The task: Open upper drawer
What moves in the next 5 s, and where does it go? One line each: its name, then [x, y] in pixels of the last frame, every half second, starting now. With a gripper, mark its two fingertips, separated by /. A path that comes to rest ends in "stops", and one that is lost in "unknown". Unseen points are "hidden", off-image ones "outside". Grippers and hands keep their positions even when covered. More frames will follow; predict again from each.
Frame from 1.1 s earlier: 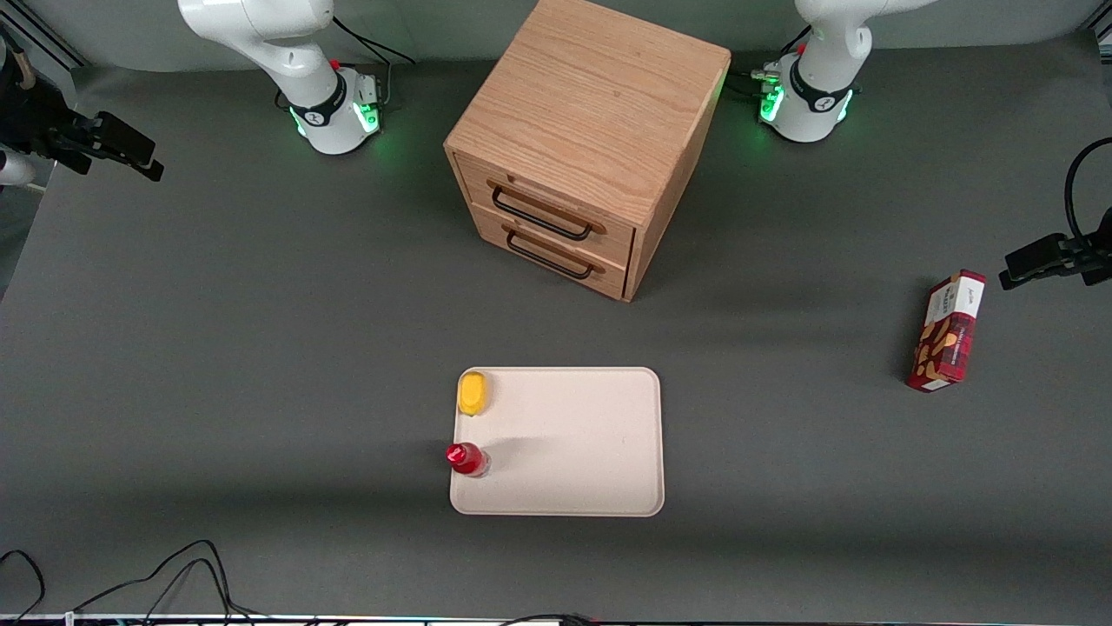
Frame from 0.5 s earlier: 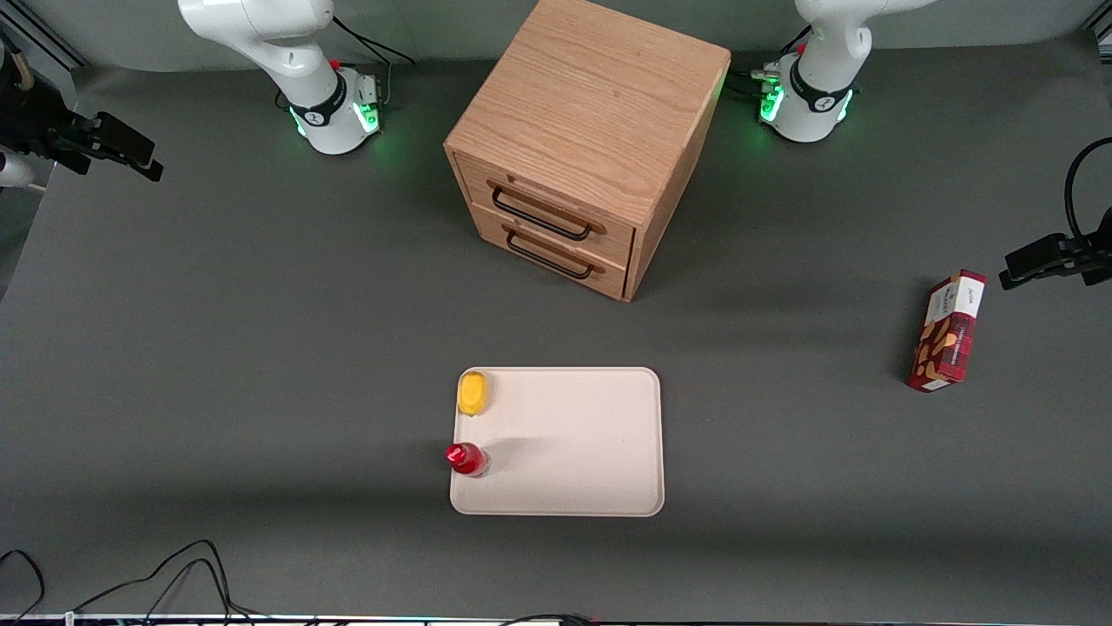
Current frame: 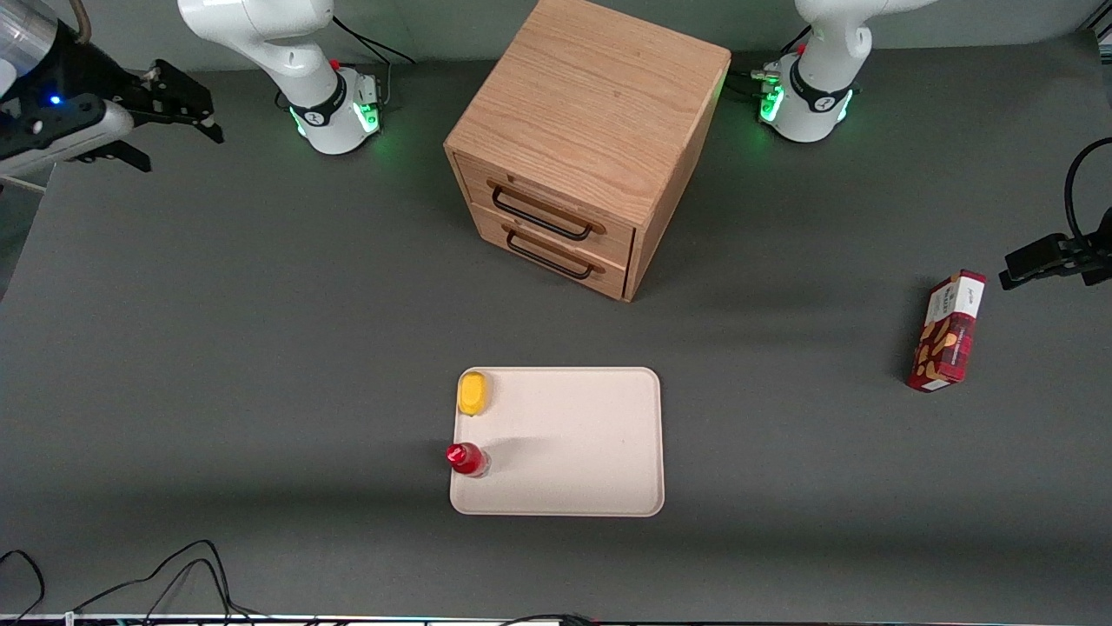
wooden upper drawer with black handle: [572, 158] [572, 158] [572, 158] [572, 158] [572, 158] [572, 158] [568, 166] [554, 194] [545, 211] [536, 228] [523, 250]
gripper: [152, 165]/[218, 139] [293, 218]/[329, 161] [427, 260]/[452, 203] [497, 269]/[520, 217] [514, 265]/[537, 217] [522, 263]/[545, 216] [516, 274]/[540, 228] [490, 308]/[518, 263] [485, 328]/[513, 284] [471, 346]/[500, 303] [448, 365]/[478, 323]

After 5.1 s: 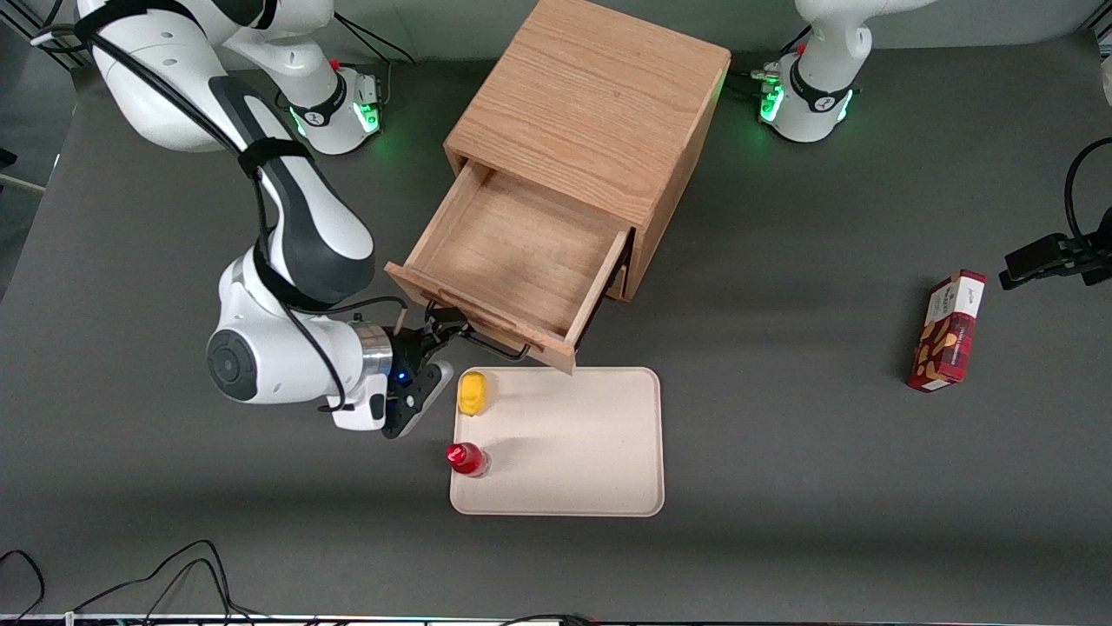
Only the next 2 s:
gripper: [441, 371]/[472, 330] [429, 388]/[461, 348] [406, 394]/[440, 350] [263, 339]/[317, 287] [67, 156]/[147, 125]

